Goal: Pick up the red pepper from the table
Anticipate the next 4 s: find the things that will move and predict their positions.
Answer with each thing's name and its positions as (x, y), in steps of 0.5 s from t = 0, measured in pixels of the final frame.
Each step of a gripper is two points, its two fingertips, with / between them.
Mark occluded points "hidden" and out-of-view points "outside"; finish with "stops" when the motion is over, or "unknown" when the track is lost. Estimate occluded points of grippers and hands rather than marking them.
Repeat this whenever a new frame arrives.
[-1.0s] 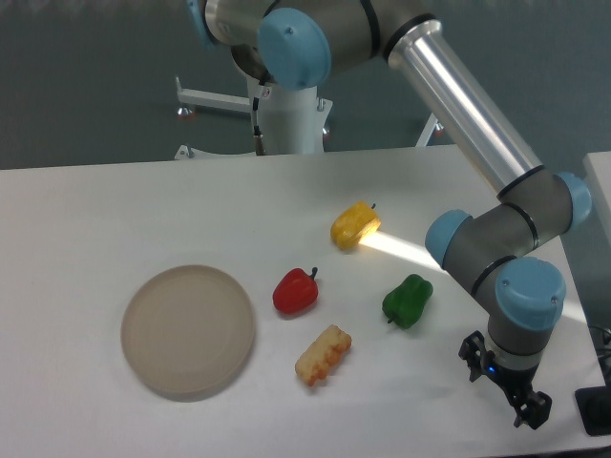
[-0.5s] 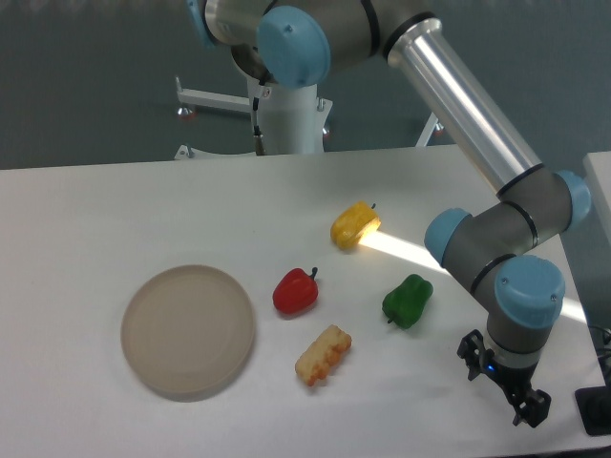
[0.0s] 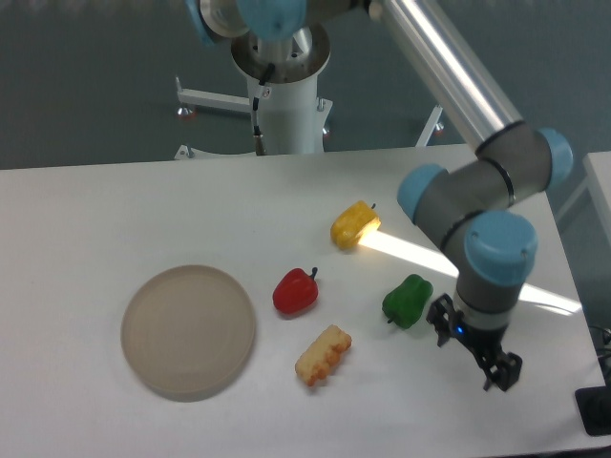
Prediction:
red pepper: (295, 292) (295, 292) (295, 292) (295, 292) (295, 292) (295, 292) (295, 292) (309, 291) (338, 289)
gripper: (492, 391)/(449, 351) (417, 313)/(379, 275) (338, 298)/(303, 262) (324, 294)/(291, 260) (314, 298)/(281, 266) (315, 303)/(282, 271) (311, 304)/(284, 276) (310, 302)/(291, 283) (387, 290)/(366, 270)

